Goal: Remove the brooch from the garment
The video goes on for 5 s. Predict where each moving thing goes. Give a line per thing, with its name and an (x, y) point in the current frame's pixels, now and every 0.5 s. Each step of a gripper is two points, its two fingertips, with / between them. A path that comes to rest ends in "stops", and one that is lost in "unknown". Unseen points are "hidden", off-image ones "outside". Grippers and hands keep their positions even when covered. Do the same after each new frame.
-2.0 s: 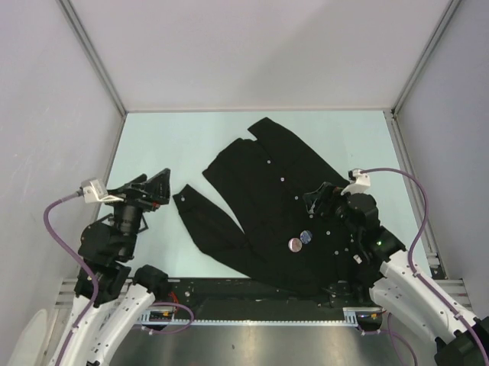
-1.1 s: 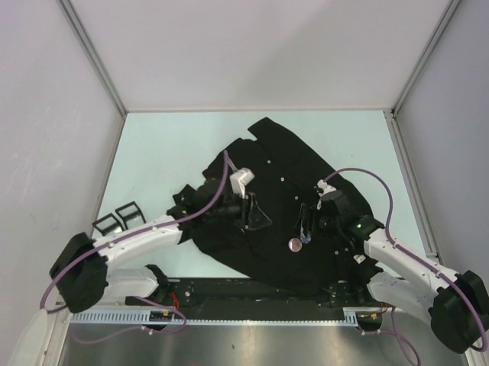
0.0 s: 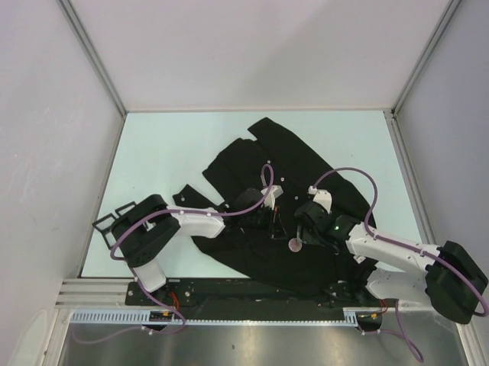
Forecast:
left gripper: (286, 236)/(278, 235) (286, 238)/(278, 237) (276, 242)/(269, 241) (269, 244)/(263, 243) (268, 244)/(262, 243) (273, 247)/(265, 246) (283, 246)/(275, 245) (289, 240)/(280, 238) (286, 243)/(277, 242) stops
right gripper: (297, 237)/(303, 243) (291, 237)/(297, 243) (280, 241)/(286, 249) (276, 243)/(283, 252) (275, 243)/(283, 252) (279, 242)/(287, 251) (290, 240)/(296, 248) (292, 234)/(300, 242) stops

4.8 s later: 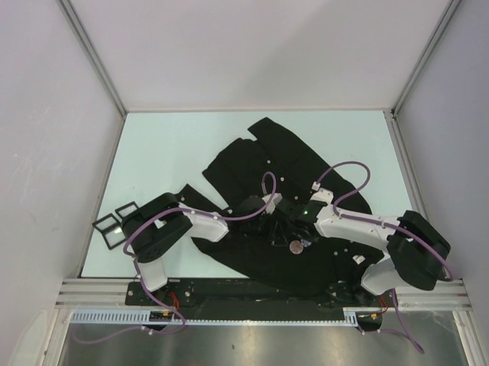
left gripper: (286, 245)/(277, 244) (288, 243)/(279, 242) (287, 245)/(277, 244) (287, 244)/(278, 243) (294, 240)/(287, 239) (299, 239)/(293, 238) (303, 239)/(296, 239) (305, 239)/(299, 238) (307, 239)/(302, 238) stops
right gripper: (294, 234)/(302, 241) (294, 235)/(302, 241) (293, 239)/(301, 245) (299, 236)/(305, 242) (303, 238)/(307, 244) (307, 239)/(309, 245) (309, 239)/(309, 246) stops

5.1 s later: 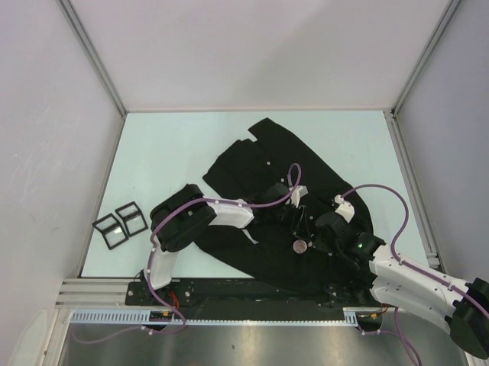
blue round brooch: (310, 242) (310, 242) (310, 242) (310, 242) (311, 242) (314, 244) (309, 233) (282, 226) (271, 226) stops
left gripper: (308, 239)/(303, 238) (308, 239)/(303, 238) (309, 239)/(304, 237) (308, 239)/(304, 237) (308, 238)/(304, 236) (306, 237)/(301, 236) (299, 237)/(293, 234) (272, 230)/(268, 227) (266, 232)/(263, 228) stops
right gripper: (311, 240)/(311, 246) (311, 240)/(311, 246) (311, 240)/(311, 245) (311, 241)/(311, 245) (311, 241)/(311, 245) (313, 243)/(313, 246) (310, 232)/(310, 235) (283, 223)/(284, 227) (272, 223)/(273, 226) stops

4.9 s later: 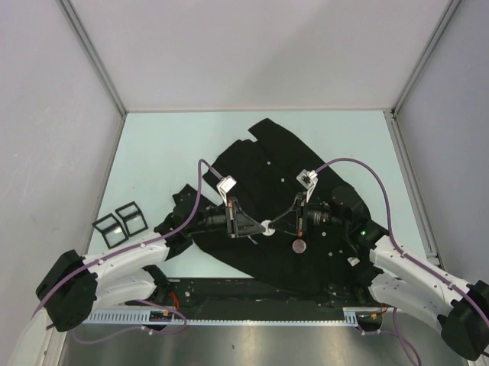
right gripper: (269, 223)/(270, 227) (271, 223)/(272, 228) (271, 224)/(271, 229) (269, 224)/(270, 228) (266, 225)/(265, 231) (266, 225)/(264, 231) (267, 225)/(266, 230) (266, 226)/(266, 231) (265, 228)/(265, 233) (264, 231)/(264, 235) (264, 233)/(263, 236)

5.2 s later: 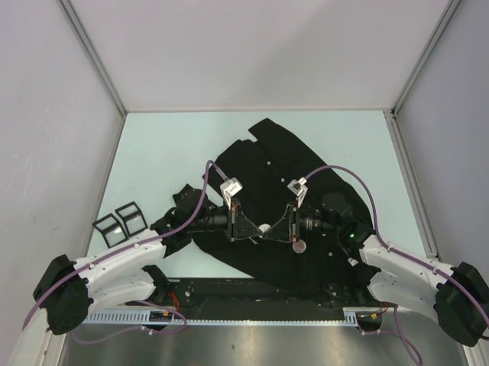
blue round brooch: (264, 230) (265, 228) (266, 226) (254, 221) (239, 213) hidden hidden hidden hidden hidden hidden
left gripper: (263, 233)/(261, 230) (264, 231)/(262, 228) (264, 229)/(262, 226) (252, 223)/(251, 220) (210, 218)/(207, 215) (161, 220)/(158, 217) (143, 219)/(141, 215) (137, 221)/(134, 217) stops
right gripper: (264, 233)/(263, 237) (264, 230)/(263, 234) (265, 228)/(263, 233) (269, 225)/(267, 229) (271, 219)/(271, 222) (266, 215)/(267, 218) (260, 213)/(260, 217) (256, 210)/(257, 213) (258, 209)/(258, 212) (260, 206)/(260, 210) (262, 205)/(262, 208)

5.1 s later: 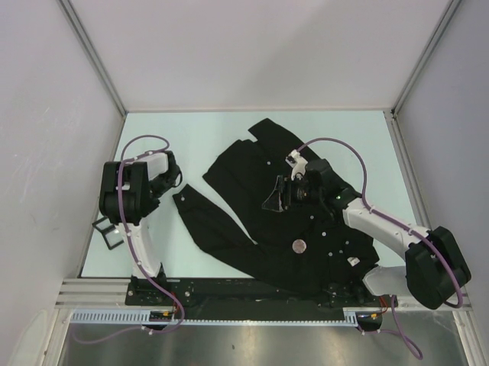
left gripper: (135, 220)/(133, 217) (135, 220)/(133, 217) (137, 221)/(132, 216) (137, 221)/(131, 215) (157, 215)/(146, 212) (210, 216)/(198, 213) (278, 229)/(272, 220) (279, 220)/(276, 207) (287, 228)/(283, 217) (301, 245)/(289, 243) (297, 246)/(286, 245)
right gripper: (262, 204)/(262, 208) (264, 204)/(264, 208) (265, 205)/(265, 209) (266, 206)/(266, 210) (272, 209)/(274, 212) (289, 219)/(292, 222) (313, 234)/(318, 238) (325, 229)/(333, 237) (324, 231)/(333, 240) (307, 244)/(313, 249) (303, 240)/(310, 249)

